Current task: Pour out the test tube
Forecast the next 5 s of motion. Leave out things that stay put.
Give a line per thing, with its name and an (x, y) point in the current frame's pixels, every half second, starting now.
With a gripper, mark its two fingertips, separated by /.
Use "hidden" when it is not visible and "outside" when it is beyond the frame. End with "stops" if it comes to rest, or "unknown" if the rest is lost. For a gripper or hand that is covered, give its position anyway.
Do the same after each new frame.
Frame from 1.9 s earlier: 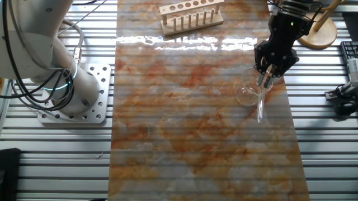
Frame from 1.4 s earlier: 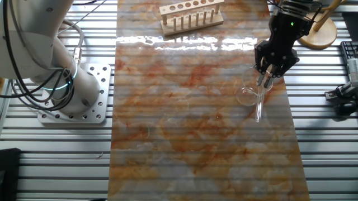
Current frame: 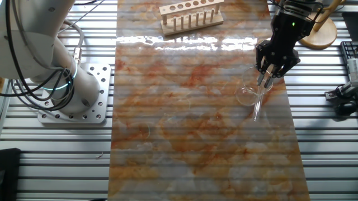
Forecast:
clear glass test tube: (260, 96) (260, 96) (259, 96) (259, 97) (259, 98) (259, 98) (260, 97) (261, 96) (264, 96) (267, 95) (269, 96)

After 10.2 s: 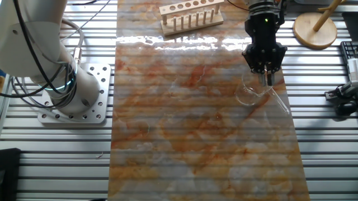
clear glass test tube: (276, 97) (276, 97) (276, 97) (276, 97) (276, 97) (277, 98) (277, 98) (276, 98) (275, 95) (273, 92) (271, 89)
gripper: (265, 85)/(269, 84) (265, 85)/(270, 84) (265, 85)/(270, 84) (265, 84)/(270, 84) (267, 85)/(271, 85) (267, 85)/(272, 84) (268, 86)/(272, 85) (268, 83)/(273, 83) (268, 80)/(273, 80) (268, 77)/(273, 77) (267, 73)/(272, 73)

